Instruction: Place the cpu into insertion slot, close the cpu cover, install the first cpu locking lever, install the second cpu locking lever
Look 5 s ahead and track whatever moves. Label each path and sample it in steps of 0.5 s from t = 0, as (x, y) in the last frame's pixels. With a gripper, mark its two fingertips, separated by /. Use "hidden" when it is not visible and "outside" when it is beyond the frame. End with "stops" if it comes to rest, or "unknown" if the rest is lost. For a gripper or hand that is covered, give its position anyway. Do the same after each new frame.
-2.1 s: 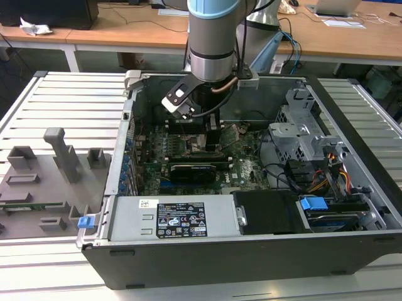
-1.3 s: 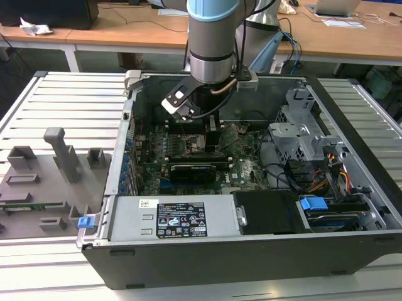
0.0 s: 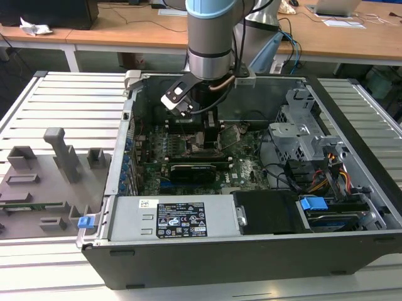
gripper: (209, 148)/(207, 135) (208, 145)/(206, 133) (206, 148)/(204, 136) (205, 152)/(203, 139) (204, 153)/(203, 140) (204, 153)/(203, 141) (204, 154)/(203, 141) (204, 155)/(203, 140) (205, 154)/(203, 139) (204, 150)/(203, 141) (204, 145)/(204, 144)

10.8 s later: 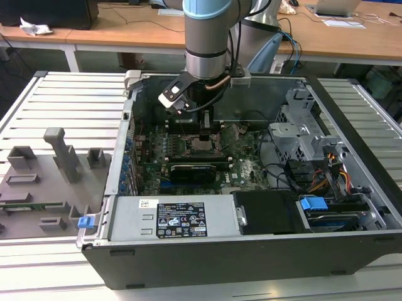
gripper: (205, 141)/(205, 141) (205, 141)/(204, 141) (205, 139)/(205, 139) (205, 136)/(205, 136) (205, 135)/(205, 135) (205, 133)/(205, 133) (205, 131)/(205, 131) (205, 130)/(205, 130) (205, 127)/(205, 127) (206, 125)/(206, 125) (206, 123)/(206, 122)

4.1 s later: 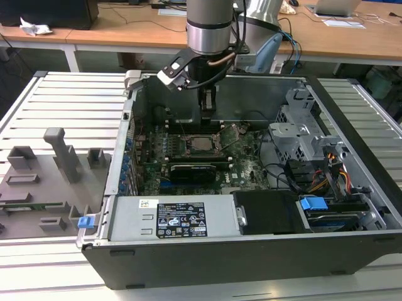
gripper: (205, 127)/(205, 127) (206, 124)/(206, 124) (206, 123)/(206, 122) (206, 123)/(206, 122) (210, 123)/(210, 122) (212, 122)/(212, 122) (215, 122)/(215, 122) (217, 122)/(217, 122) (220, 122)/(220, 122) (223, 122)/(223, 122) (225, 122)/(225, 122)

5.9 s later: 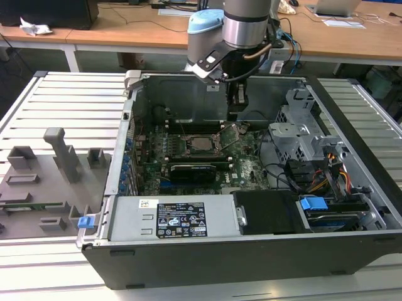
gripper: (232, 122)/(232, 122) (234, 122)/(234, 122) (238, 122)/(238, 122) (240, 122)/(240, 122) (243, 122)/(243, 122) (247, 122)/(247, 122) (251, 122)/(251, 122) (252, 123)/(252, 123) (251, 126)/(251, 126) stops

